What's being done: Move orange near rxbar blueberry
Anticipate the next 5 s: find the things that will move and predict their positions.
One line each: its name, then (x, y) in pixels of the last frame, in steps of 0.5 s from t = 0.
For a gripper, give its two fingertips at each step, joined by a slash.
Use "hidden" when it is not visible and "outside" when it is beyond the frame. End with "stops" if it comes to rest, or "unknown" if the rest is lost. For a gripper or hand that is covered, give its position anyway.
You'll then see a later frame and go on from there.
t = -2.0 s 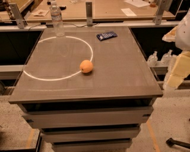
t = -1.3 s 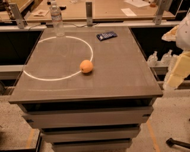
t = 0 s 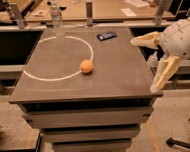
robot gripper: (131, 42)/(152, 91) (127, 44)/(143, 91) (122, 45)/(135, 89) (121, 43)/(129, 87) (118, 43)/(125, 87) (110, 46)/(111, 85) (105, 48)/(101, 85) (102, 49)/(94, 85) (100, 51)/(90, 83) (97, 50)/(87, 81) (92, 51)/(84, 78)

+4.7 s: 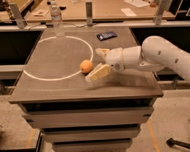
orange: (86, 66) (86, 66) (86, 66) (86, 64) (87, 57) (87, 50) (87, 43) (87, 37) (90, 35) (94, 36) (98, 37)
robot gripper: (96, 50)/(86, 80) (91, 52)/(82, 77) (86, 55)/(81, 72) (84, 54)/(81, 66) (85, 47)/(82, 58) (86, 41)/(82, 51) (86, 34)/(82, 43) (86, 28)/(82, 37) (88, 27)/(84, 35) (93, 28)/(89, 36) (97, 28)/(92, 36)

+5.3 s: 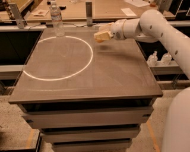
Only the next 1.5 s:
orange: (100, 37) (100, 37) hidden (125, 24)
robot gripper: (99, 28)/(94, 36) (99, 30)/(95, 36) (97, 33)/(96, 35) (97, 34)/(96, 36)

